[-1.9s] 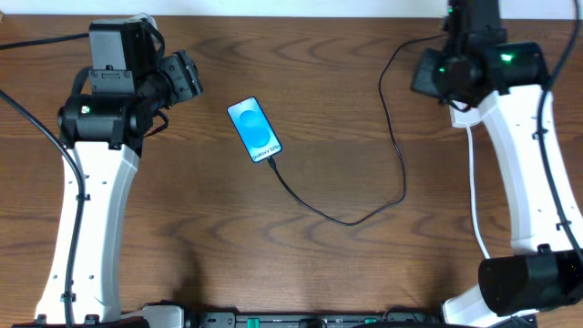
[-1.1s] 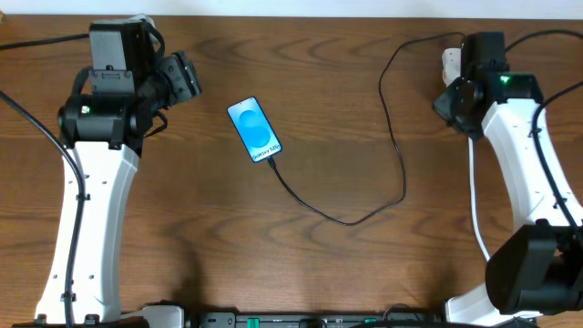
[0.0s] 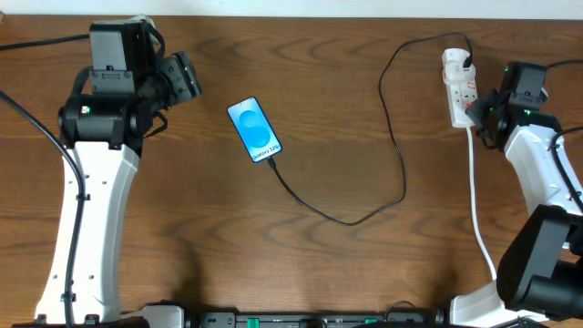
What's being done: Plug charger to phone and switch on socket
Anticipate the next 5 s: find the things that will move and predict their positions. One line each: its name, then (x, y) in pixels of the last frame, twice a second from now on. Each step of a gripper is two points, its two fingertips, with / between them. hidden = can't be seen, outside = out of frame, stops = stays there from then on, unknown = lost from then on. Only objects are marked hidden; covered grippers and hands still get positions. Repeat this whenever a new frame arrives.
robot's right gripper: (486, 113)/(486, 113) (466, 114)/(466, 114) (468, 114)/(468, 114) (484, 100)/(484, 100) (481, 106)/(481, 106) (478, 79)/(478, 79) (472, 83)/(472, 83) (473, 87)/(473, 87) (472, 86)/(472, 86) (475, 84)/(475, 84) (463, 94)/(463, 94)

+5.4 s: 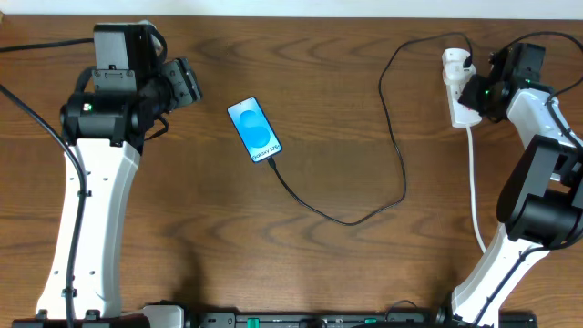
robot's right gripper: (470, 96)/(470, 96) (480, 87)/(480, 87) (479, 86)/(479, 86) (479, 82)/(479, 82) (477, 81)/(477, 81) (474, 81)/(474, 81) stops

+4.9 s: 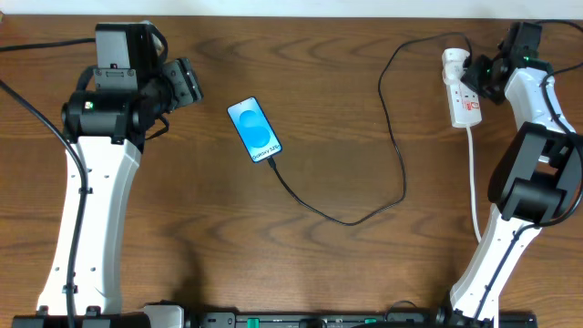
robot's right gripper: (472, 81)/(472, 81) (472, 81)/(472, 81) (471, 81)/(471, 81) (471, 81)/(471, 81) (471, 81)/(471, 81) (455, 85)/(455, 85) (474, 72)/(474, 72) (482, 74)/(482, 74) (481, 75)/(481, 75) (480, 76)/(480, 76) (469, 62)/(492, 87)

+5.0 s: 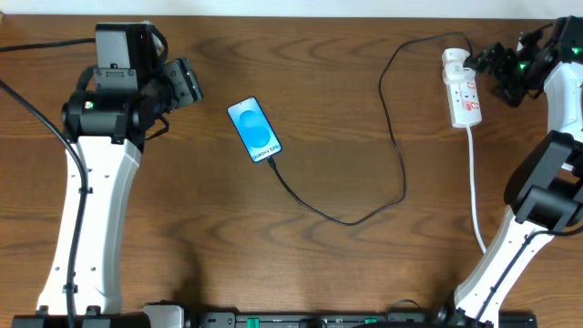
robot's right gripper: (469, 62)/(492, 87) (470, 58)/(493, 85) (470, 58)/(493, 85) (470, 58)/(493, 84) (476, 69)/(503, 96) (477, 72)/(505, 98) (478, 79)/(507, 105) (478, 80)/(506, 106) (474, 86)/(502, 112) stops

